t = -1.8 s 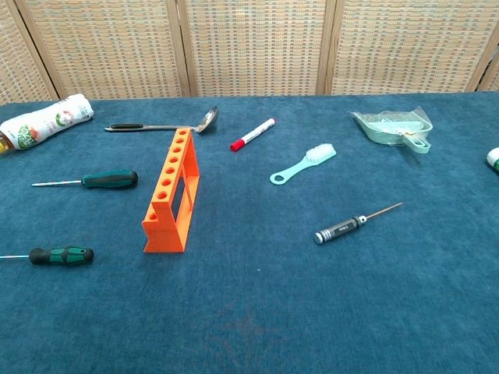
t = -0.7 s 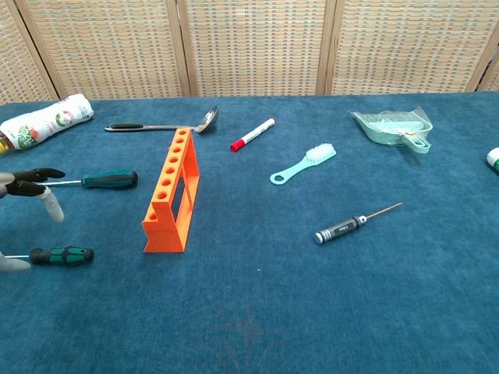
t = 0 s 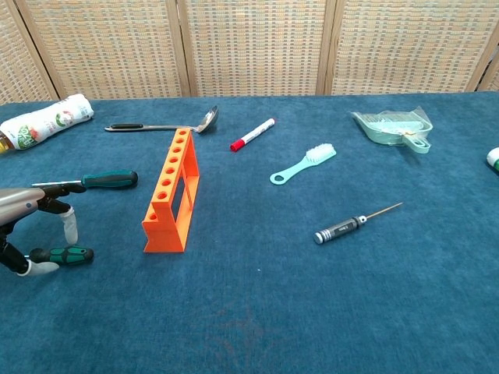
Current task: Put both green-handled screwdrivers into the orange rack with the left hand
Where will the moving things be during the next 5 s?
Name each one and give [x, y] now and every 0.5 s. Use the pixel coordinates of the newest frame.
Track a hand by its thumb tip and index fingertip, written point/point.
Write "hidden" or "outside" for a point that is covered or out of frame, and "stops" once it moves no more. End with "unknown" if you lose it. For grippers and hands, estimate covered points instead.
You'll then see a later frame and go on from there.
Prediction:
green screwdriver with contoured handle: [48, 256] [48, 257] [44, 220] [47, 105] [116, 58] [148, 81] [162, 96] [167, 108] [166, 138] [163, 166] [159, 181]
left robot hand: [58, 266]/[73, 243] [65, 267]/[75, 249] [61, 226]/[69, 204] [46, 94]/[37, 50] [112, 24]/[119, 2] [147, 59]/[146, 28] [165, 77]/[160, 44] [170, 90]/[165, 57] [170, 121]/[165, 89] [166, 152]/[162, 120] [157, 166]/[168, 131]

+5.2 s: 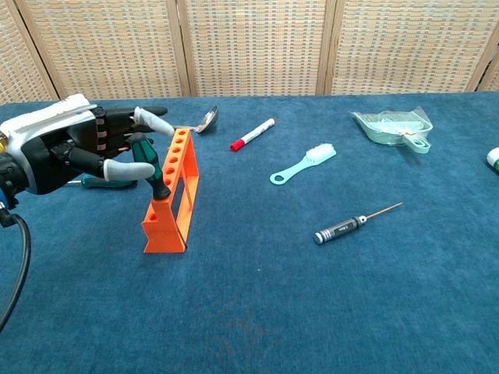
green screwdriver with long ribbed handle: [92, 181] [92, 181] [92, 181] [92, 181] [93, 179] [97, 141] [92, 53] [136, 47] [154, 62] [157, 68] [166, 91]
left robot hand: [153, 170]/[172, 133] [111, 153]/[128, 94] [100, 169]/[113, 125] [114, 189]/[125, 161] [119, 186]/[123, 169] [108, 136]/[110, 115] [86, 32]/[83, 7] [123, 8]/[122, 0] [146, 27]/[136, 1] [150, 35]/[140, 9] [161, 62]/[153, 34]

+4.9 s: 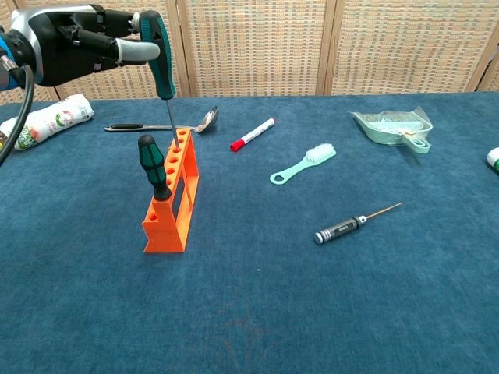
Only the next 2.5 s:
green screwdriver with long ribbed handle: [164, 83] [175, 125] [176, 132] [174, 137] stops
left robot hand: [158, 51]/[150, 23] [173, 102]/[167, 75] [175, 111]/[168, 84] [170, 116]/[164, 90] [139, 94]/[147, 43] outside

